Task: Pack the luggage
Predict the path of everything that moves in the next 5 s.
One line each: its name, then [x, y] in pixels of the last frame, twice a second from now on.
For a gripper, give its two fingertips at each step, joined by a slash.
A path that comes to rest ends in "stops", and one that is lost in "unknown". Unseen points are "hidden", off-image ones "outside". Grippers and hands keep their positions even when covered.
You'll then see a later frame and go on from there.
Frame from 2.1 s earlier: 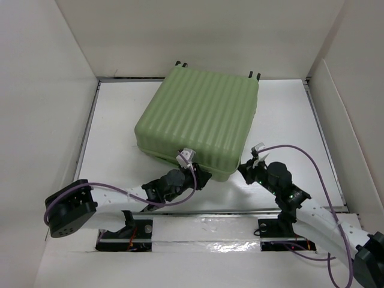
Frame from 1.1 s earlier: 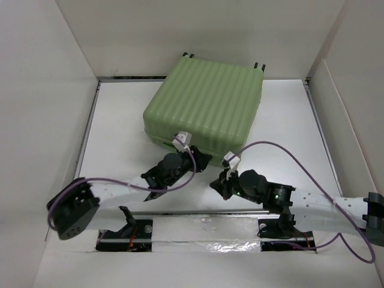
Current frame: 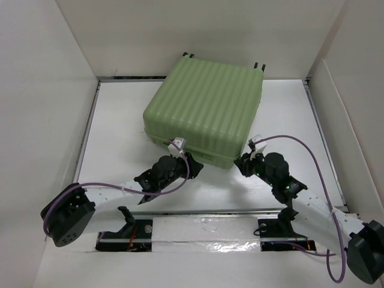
green hard-shell suitcase: [203, 111] [205, 112] [209, 110] [208, 111] [208, 112] [209, 115] [212, 123] [214, 135] [214, 136] [213, 135] [207, 128]
robot's left gripper: [198, 163]/[202, 164] [209, 155]/[213, 156] [212, 154]/[215, 155] [176, 134]/[183, 133] [124, 104]/[127, 98] [150, 118]/[153, 112] [146, 140]/[150, 135] [154, 145]/[159, 141] [154, 146]/[160, 142] [156, 146]/[161, 143] [155, 148]/[160, 147]
robot's right gripper: [235, 159]/[238, 158] [236, 163]/[236, 163] [222, 168]/[222, 168] [214, 167]/[214, 167] [215, 171]/[215, 171] [204, 164]/[204, 164] [161, 160]/[161, 160] [166, 181]/[167, 179] [179, 150]/[179, 150] [287, 117]/[300, 120] [248, 104]/[260, 103]

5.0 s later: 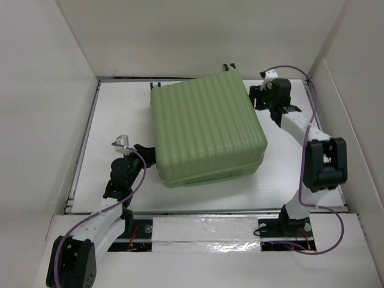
robot's left gripper: [155, 149]/[159, 147] [166, 154]/[170, 153] [171, 149]/[183, 148] [126, 124]/[137, 112] [137, 126]/[143, 113] [146, 123]/[149, 113] [139, 105]/[144, 95] [137, 121]/[142, 112] [118, 110]/[123, 105] [135, 111]/[149, 106] [171, 93]/[183, 98]
robot's right gripper: [245, 102]/[257, 100] [235, 86]/[248, 82] [237, 80]/[252, 75] [260, 69]/[260, 69] [225, 126]/[226, 125] [221, 133]/[223, 131] [221, 133]/[227, 126] [222, 136]/[231, 127] [228, 146]/[236, 137] [213, 185]/[213, 182] [213, 195]/[214, 194]

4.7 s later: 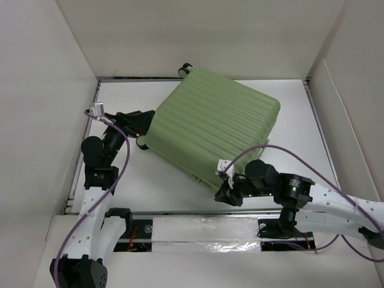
green hard-shell suitcase: [208, 130] [208, 121] [207, 111] [207, 111] [207, 111] [204, 111] [202, 112] [202, 112] [202, 112] [204, 110] [205, 109]
robot's left gripper: [140, 110]/[153, 110] [184, 92]/[197, 99] [207, 146]/[219, 159] [201, 160]/[216, 168] [208, 173]/[221, 181] [204, 170]/[218, 178] [201, 168]/[215, 173] [201, 167]/[215, 171] [201, 168]/[215, 172] [204, 164]/[219, 168] [188, 157]/[205, 159]
robot's right gripper: [214, 199]/[215, 196] [213, 174]/[214, 173] [220, 171]/[220, 171] [253, 156]/[257, 155] [243, 155]/[251, 150] [234, 156]/[235, 155] [232, 164]/[232, 164] [228, 170]/[235, 165] [229, 163]/[230, 162] [224, 172]/[224, 172] [213, 171]/[213, 171]

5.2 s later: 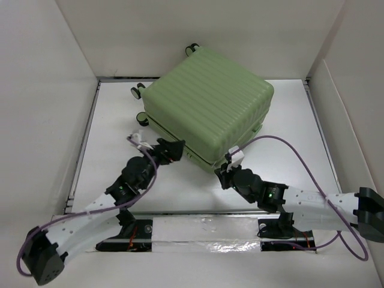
green hard-shell suitcase: [205, 110] [205, 110] [206, 110] [204, 112] [202, 116] [198, 117] [194, 115] stops
robot's left gripper: [167, 143]/[184, 140] [113, 103]/[119, 87] [130, 91]/[137, 75] [141, 90]/[146, 76] [142, 89]/[144, 82] [128, 117]/[131, 110] [151, 127]/[151, 126] [183, 151]/[184, 151] [187, 154]/[188, 154] [190, 159]/[191, 159] [192, 167]/[193, 168]
robot's right gripper: [214, 171]/[214, 171] [215, 171]/[215, 171] [216, 173]/[216, 173] [215, 173]/[215, 173] [215, 174]/[215, 174] [227, 177]/[227, 177] [229, 152]/[229, 152] [228, 174]/[233, 168] [211, 174]/[218, 165] [212, 171]/[212, 171] [213, 175]/[213, 175]

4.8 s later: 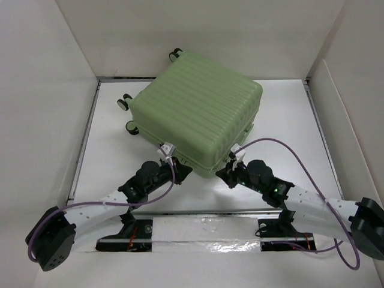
green hard-shell suitcase: [193, 114] [194, 112] [195, 110] [195, 108] [195, 108] [195, 108] [195, 108] [193, 110] [212, 120] [232, 125] [247, 121]
robot's left gripper: [191, 168]/[192, 168] [201, 165]/[202, 165] [177, 152]/[189, 152] [117, 110]/[126, 96] [120, 101]/[129, 85] [126, 101]/[134, 87] [131, 92]/[135, 79] [127, 96]/[129, 88] [154, 124]/[158, 118] [157, 143]/[161, 139] [201, 138]/[207, 135]
robot's right gripper: [215, 173]/[215, 173] [209, 176]/[209, 176] [195, 167]/[195, 167] [194, 167]/[194, 167] [192, 167]/[192, 167] [192, 167]/[192, 167] [192, 167]/[192, 167] [196, 167]/[196, 167] [196, 167]/[196, 167] [179, 181]/[179, 181] [217, 172]/[217, 172]

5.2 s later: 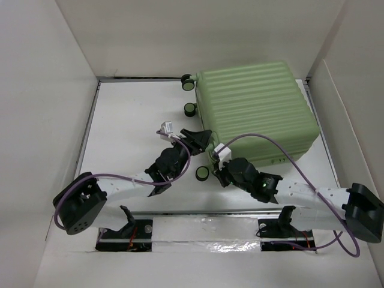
robot's left gripper: [203, 135]/[210, 131] [172, 120]/[185, 114] [170, 85]/[186, 88] [177, 80]/[192, 88] [184, 79]/[194, 85] [191, 77]/[197, 83] [192, 79]/[201, 86] [164, 85]/[167, 85] [164, 80]/[169, 80] [176, 76]/[188, 79] [181, 75]/[193, 81]
robot's right gripper: [211, 172]/[211, 172] [215, 171]/[215, 171] [218, 172]/[218, 172] [218, 172]/[218, 172] [219, 172]/[219, 172] [225, 173]/[225, 173] [225, 174]/[225, 174] [228, 171]/[228, 171] [230, 174]/[230, 174] [214, 176]/[214, 176] [217, 177]/[217, 177]

